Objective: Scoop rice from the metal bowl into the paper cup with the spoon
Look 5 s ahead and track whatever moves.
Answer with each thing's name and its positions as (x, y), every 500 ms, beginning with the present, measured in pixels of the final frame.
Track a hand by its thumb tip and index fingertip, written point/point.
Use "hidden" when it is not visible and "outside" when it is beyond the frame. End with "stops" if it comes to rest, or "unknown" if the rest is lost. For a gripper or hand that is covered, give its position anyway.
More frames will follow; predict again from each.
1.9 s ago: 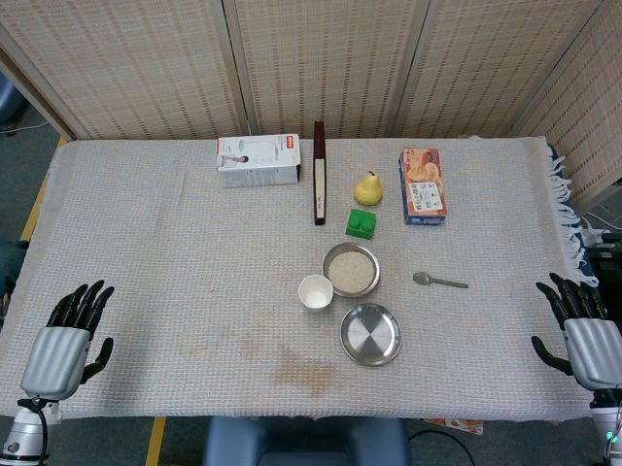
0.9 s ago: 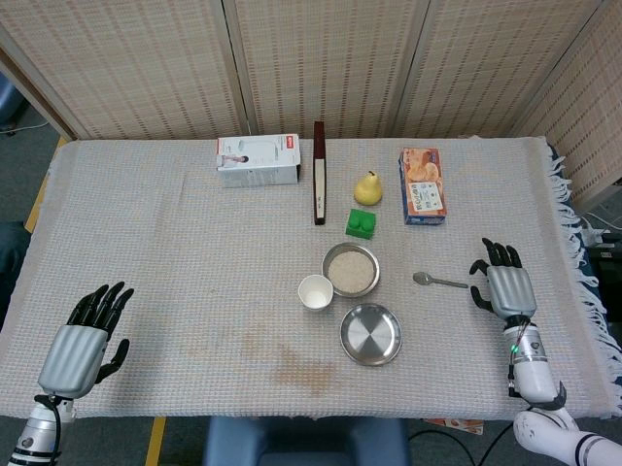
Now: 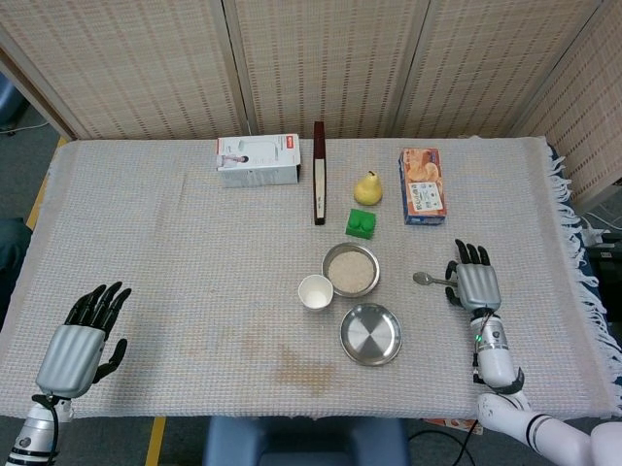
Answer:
metal spoon: (439, 282) (439, 282) (438, 283) (439, 282) (436, 272) (411, 255) (384, 254) (372, 261) (366, 268) (369, 272) (374, 273)
right robot hand: (447, 287)/(447, 279) (442, 286)/(441, 279) (439, 286)/(440, 281) (439, 285)/(440, 279) (436, 276)/(437, 269) (412, 259)/(411, 251) (382, 258)/(379, 249) (371, 265)/(366, 257) (367, 271)/(363, 264) (371, 276)/(368, 268) (376, 277)/(374, 269)

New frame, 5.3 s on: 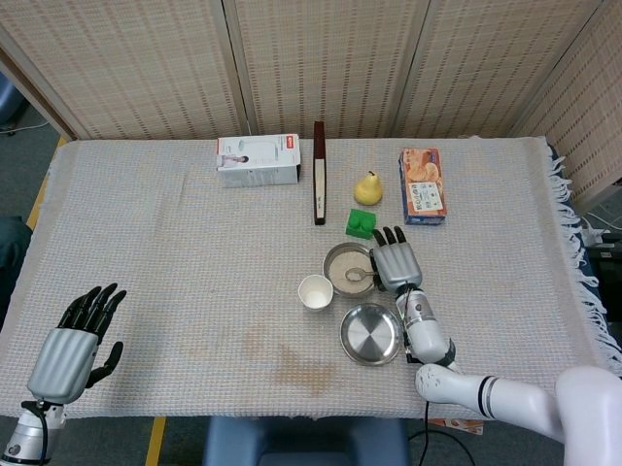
metal spoon: (373, 274) (360, 268) (344, 271) (335, 277) (332, 279) (330, 279) (324, 281) (340, 292) (361, 334) (373, 338) (375, 336)
right robot hand: (375, 277)/(373, 269) (362, 272)/(361, 264) (347, 275)/(344, 266) (338, 280)/(334, 272) (336, 280)/(330, 274) (336, 278)/(327, 274) (329, 282)/(322, 279) (344, 292)/(337, 285) (365, 335)/(360, 326) (373, 340)/(367, 331) (374, 339)/(367, 329)

